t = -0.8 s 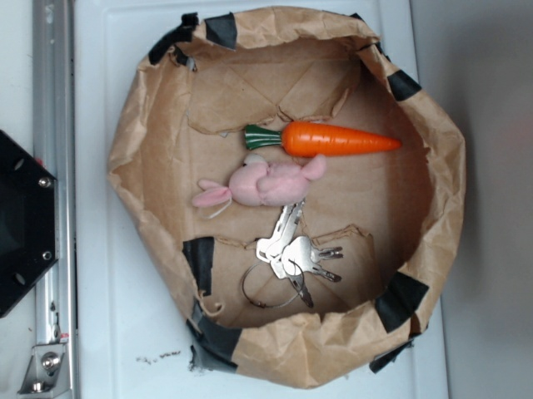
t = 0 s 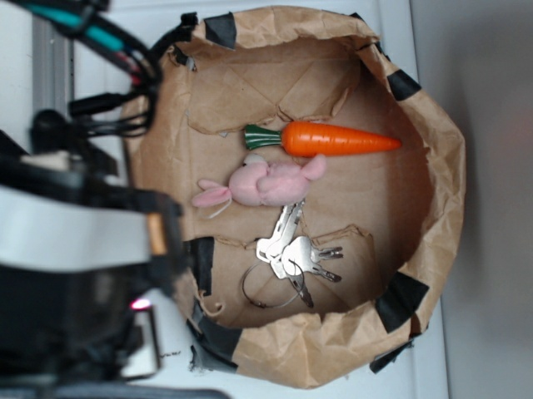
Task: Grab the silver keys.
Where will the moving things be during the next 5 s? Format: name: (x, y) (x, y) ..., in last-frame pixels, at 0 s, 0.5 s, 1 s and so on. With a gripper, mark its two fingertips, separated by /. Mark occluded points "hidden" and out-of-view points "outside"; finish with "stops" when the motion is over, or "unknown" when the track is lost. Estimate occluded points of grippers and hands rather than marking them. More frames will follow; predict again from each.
black robot gripper: (62, 283)/(146, 249) (169, 236)/(251, 203) (221, 187)/(296, 158) (219, 180)/(289, 151) (231, 186)/(300, 160) (243, 192)/(310, 169) (250, 203)/(316, 184) (251, 223)/(316, 206) (252, 243)/(316, 229) (260, 259)/(313, 246) (271, 268)/(304, 259)

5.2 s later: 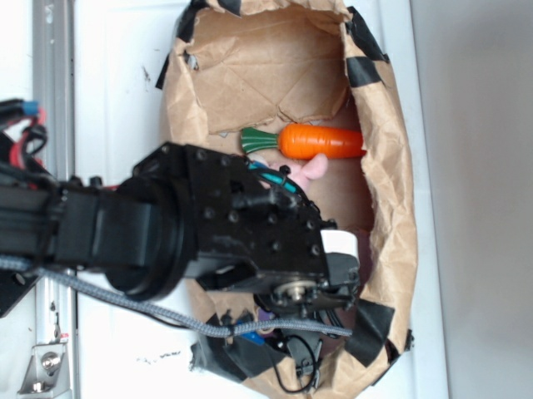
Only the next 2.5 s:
black robot gripper: (281, 265)/(294, 262) (291, 243)/(304, 238) (304, 193)/(317, 189) (298, 184)/(312, 179) (292, 174)/(307, 169) (287, 166)/(303, 161)

